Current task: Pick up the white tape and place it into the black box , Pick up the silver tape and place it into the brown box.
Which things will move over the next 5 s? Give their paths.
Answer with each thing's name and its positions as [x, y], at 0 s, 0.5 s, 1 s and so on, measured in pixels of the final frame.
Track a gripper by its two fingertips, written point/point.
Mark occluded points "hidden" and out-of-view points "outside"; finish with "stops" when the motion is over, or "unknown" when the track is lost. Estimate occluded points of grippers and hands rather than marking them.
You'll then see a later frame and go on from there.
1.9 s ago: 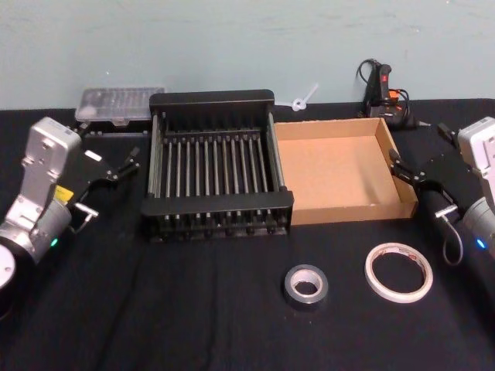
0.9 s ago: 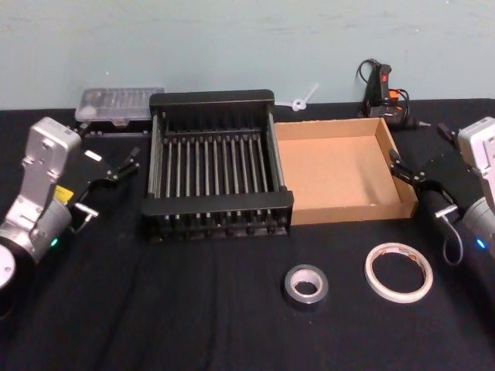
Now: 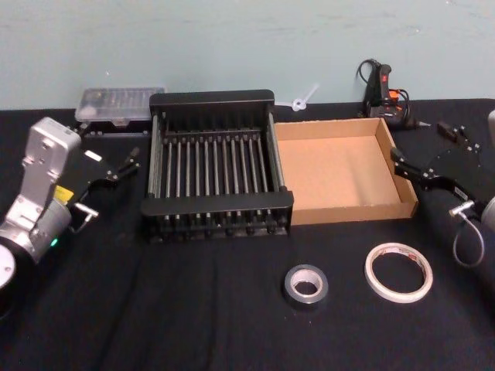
robot's right gripper: [394, 147]/[438, 125] [367, 179]/[404, 154] [336, 226]/[368, 196] [324, 253]/[351, 220] [312, 272]/[336, 236] [307, 275]/[331, 239] [304, 277]/[327, 242] [302, 282]/[324, 247] stops

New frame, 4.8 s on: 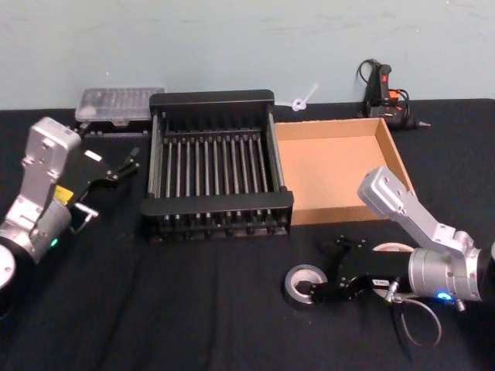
silver tape roll: [306, 287] [306, 287] [311, 284] [312, 284] [312, 279] [327, 229] [342, 186] [348, 172] [347, 177] [346, 182] [346, 182]
robot's right gripper: [300, 283]/[322, 248] [302, 279]/[319, 251] [308, 271]/[315, 260] [311, 268]/[314, 262] [312, 262]/[316, 256] [330, 213]/[334, 208] [350, 164]/[356, 160] [353, 157]/[359, 154] [353, 156]/[359, 153] [349, 158]/[361, 152] [341, 163]/[368, 148]

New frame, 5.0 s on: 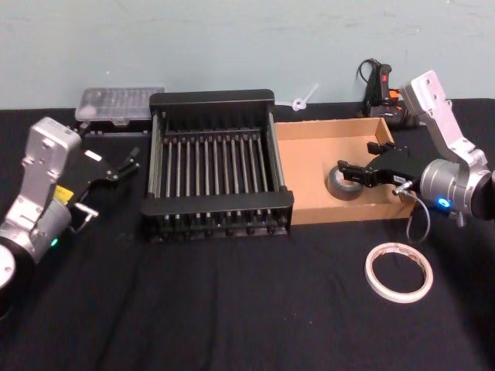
robot's right gripper: [341, 163]/[368, 148] [339, 163]/[373, 145] [358, 163]/[393, 144] [382, 178]/[418, 158] [395, 217]/[431, 196] [396, 244]/[431, 223] [397, 258]/[431, 238] [393, 262]/[427, 243] [392, 265]/[426, 246] stops

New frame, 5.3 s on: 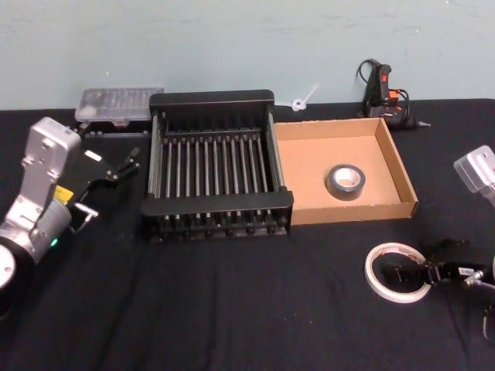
white tape roll: [398, 273] [398, 273] [398, 273] [397, 274] [394, 277] [391, 278] [390, 274] [386, 264] [372, 232] [341, 204] [310, 176]
robot's right gripper: [389, 266]/[423, 247] [389, 266]/[422, 247] [389, 266]/[422, 247] [393, 263]/[416, 250] [402, 259]/[411, 254] [406, 258]/[409, 256] [406, 257]/[409, 255] [402, 245]/[405, 243] [389, 208]/[392, 206] [361, 167]/[364, 165] [327, 147]/[330, 145]

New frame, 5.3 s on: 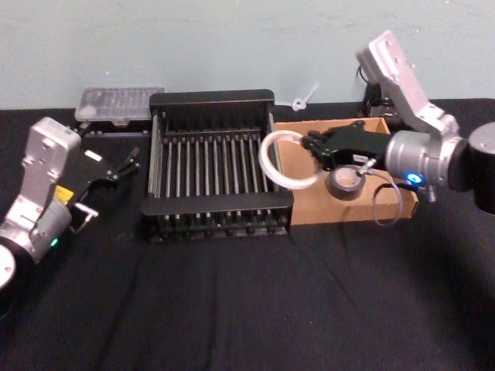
white tape roll: [291, 159] [267, 153] [246, 149] [243, 151] [243, 169] [244, 181] stops
robot's right gripper: [306, 139]/[309, 137] [277, 132]/[280, 129] [258, 130]/[261, 127] [257, 130]/[260, 128] [251, 133]/[262, 124] [243, 140]/[269, 119] [259, 125]/[293, 103] [307, 130]/[347, 107] [337, 167]/[378, 144] [342, 168]/[384, 147] [342, 168]/[384, 147]

